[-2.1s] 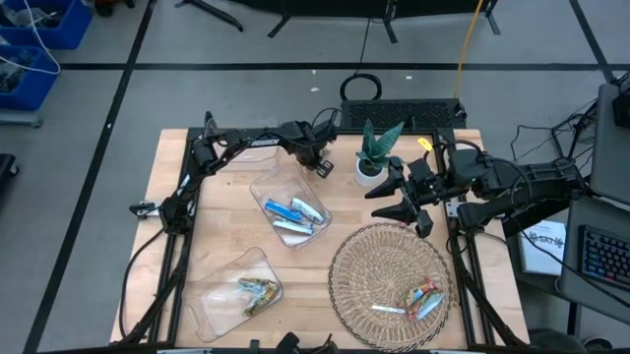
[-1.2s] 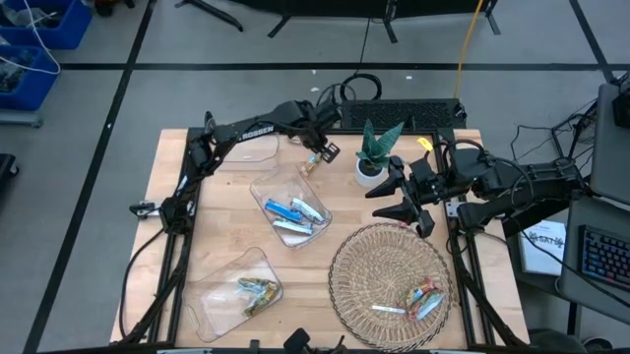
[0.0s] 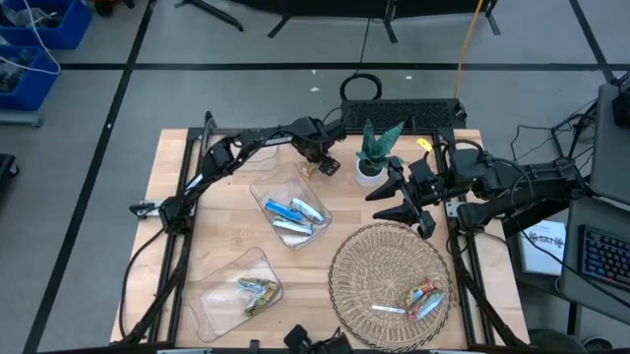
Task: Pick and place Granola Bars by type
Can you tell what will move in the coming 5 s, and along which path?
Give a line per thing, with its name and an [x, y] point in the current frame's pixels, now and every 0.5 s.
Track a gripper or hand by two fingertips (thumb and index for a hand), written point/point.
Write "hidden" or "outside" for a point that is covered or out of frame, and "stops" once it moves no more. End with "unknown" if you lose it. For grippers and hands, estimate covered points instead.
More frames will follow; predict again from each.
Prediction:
orange and teal granola bar: [309, 165] hidden hidden hidden hidden hidden [236, 294] stops
human hand: outside outside outside outside outside outside outside outside [276, 345]/[286, 311] [281, 333]/[293, 301] [286, 335]/[297, 304]
robot's left gripper: [310, 158]/[321, 167] [307, 158]/[308, 158] [298, 156]/[299, 157] [262, 266]/[262, 267] [253, 292]/[253, 293] [240, 281]/[245, 297] [255, 193]/[261, 220] [302, 124]/[304, 147] [310, 129]/[310, 150] [318, 113]/[319, 134] [321, 122]/[322, 143]
robot's right gripper: [373, 214]/[366, 200] [375, 211]/[367, 196] [377, 216]/[369, 200] [374, 220]/[367, 206] [372, 224]/[367, 211] [372, 223]/[367, 209] [375, 229]/[369, 215] [372, 223]/[367, 209] [368, 215]/[366, 202] stops

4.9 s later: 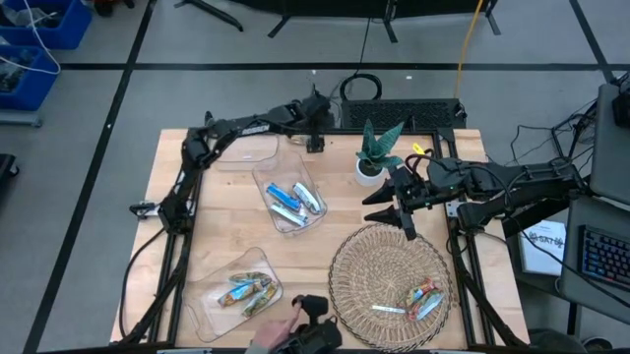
human hand: [287, 333]/[298, 303] [283, 339]/[295, 309] [283, 339]/[294, 310] [281, 336]/[289, 307] [279, 335]/[287, 307] [279, 335]/[285, 309] [279, 341]/[285, 318] [279, 347]/[285, 327] outside outside outside
robot's left gripper: [322, 116]/[324, 137] [314, 131]/[313, 151] [316, 135]/[315, 155] [313, 128]/[313, 145] [305, 134]/[305, 152] [307, 135]/[307, 151] [309, 143]/[309, 143] [307, 143]/[307, 143] [305, 137]/[305, 137] [281, 150]/[281, 150] [264, 213]/[264, 213]

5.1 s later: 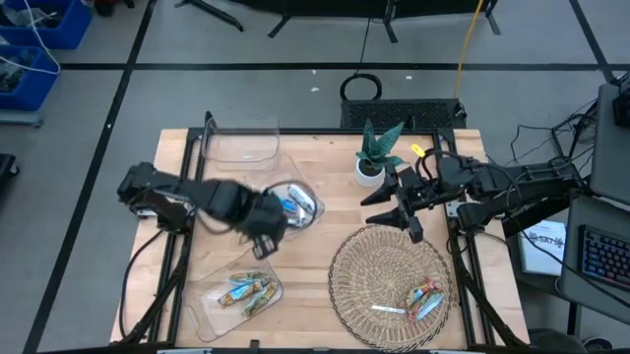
red and blue granola bar: hidden [405, 216] hidden hidden hidden hidden hidden hidden [343, 200] [335, 194] [322, 185]
robot's left gripper: [261, 226]/[261, 226] [253, 288]/[253, 288] [251, 292]/[257, 301] [245, 294]/[257, 314] [251, 304]/[263, 324] [258, 300]/[269, 320] [257, 305]/[268, 325] [282, 286]/[286, 310] [327, 210]/[331, 242] [328, 178]/[338, 209] [334, 197]/[335, 199]
robot's right gripper: [366, 219]/[361, 205] [372, 229]/[369, 214] [403, 232]/[397, 218] [419, 221]/[406, 208] [421, 218]/[410, 206] [418, 210]/[406, 200] [415, 208]/[407, 200] [416, 200]/[416, 200] [356, 198]/[356, 198] [324, 203]/[324, 203] [320, 204]/[319, 201]

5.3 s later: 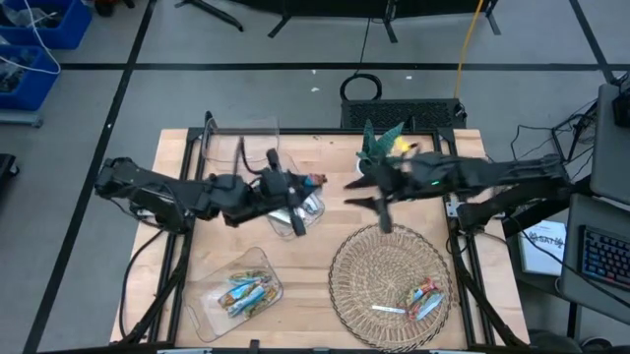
red and blue granola bar: [314, 180] [285, 160] [256, 141] [259, 144] stops
red and blue granola bar: [419, 293] [419, 293] [419, 293] [419, 293] [419, 293] [419, 293] [418, 293] [387, 266] [345, 210] [330, 203] [284, 178]
robot's left gripper: [327, 177]/[327, 178] [285, 139]/[286, 139] [263, 121]/[264, 121] [264, 133]/[267, 135] [262, 130]/[274, 137] [271, 141]/[276, 151] [276, 212]/[270, 229] [304, 221]/[307, 242] [329, 192]/[335, 216] [331, 184]/[336, 201] [324, 174]/[324, 176]
robot's right gripper: [342, 201]/[342, 190] [390, 240]/[385, 226] [389, 286]/[383, 275] [406, 306]/[399, 295] [422, 301]/[417, 289] [426, 298]/[419, 286] [426, 289]/[423, 280] [402, 278]/[402, 277] [345, 220]/[345, 219] [330, 212]/[330, 211] [334, 210]/[333, 203]

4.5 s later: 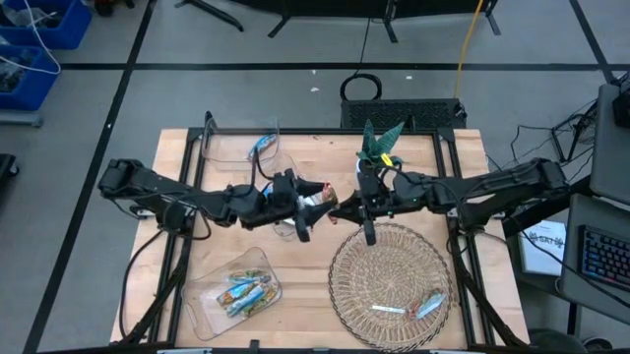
red and blue granola bar: [330, 203] [284, 178] [239, 153] [225, 149] [234, 154] stops
robot's left gripper: [331, 184]/[336, 201] [324, 174]/[324, 176] [240, 126]/[241, 126] [236, 136]/[237, 137] [234, 136]/[244, 145] [270, 131]/[275, 141] [272, 129]/[263, 146] [280, 161]/[269, 179] [281, 164]/[272, 181] stops
robot's right gripper: [330, 212]/[330, 211] [334, 210]/[333, 203] [375, 253]/[366, 242] [382, 275]/[376, 266] [419, 284]/[416, 274] [434, 296]/[430, 285] [435, 301]/[431, 291] [427, 293]/[427, 293] [431, 304]/[430, 302] [425, 300]/[419, 287] [430, 300]/[424, 289]

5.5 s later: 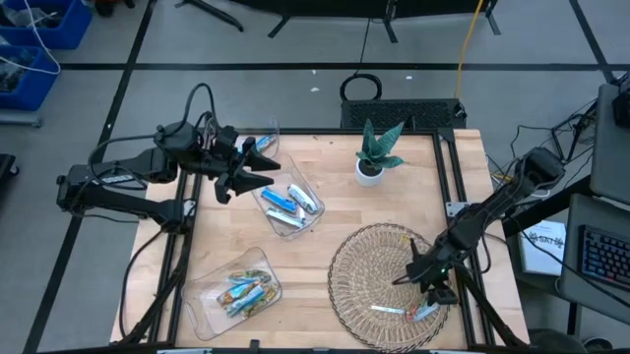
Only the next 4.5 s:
light blue and red granola bar: [425, 311] [425, 313] [429, 310] [358, 233] [338, 214] [318, 195] [299, 173] hidden [258, 134] [257, 134]
robot's left gripper: [281, 166]/[273, 180] [281, 165]/[274, 179] [281, 150]/[278, 164] [282, 136]/[282, 153] [316, 175]/[312, 191] [327, 191]/[324, 206] [322, 183]/[322, 184] [254, 123]/[255, 124] [257, 135]/[257, 136] [255, 135]/[259, 139]
robot's right gripper: [430, 305]/[424, 294] [428, 308]/[424, 299] [428, 304]/[428, 304] [364, 237]/[364, 237] [332, 197]/[332, 197] [320, 199]/[320, 199] [326, 200]/[325, 193] [374, 243]/[364, 232] [373, 263]/[365, 252] [373, 257]/[365, 246]

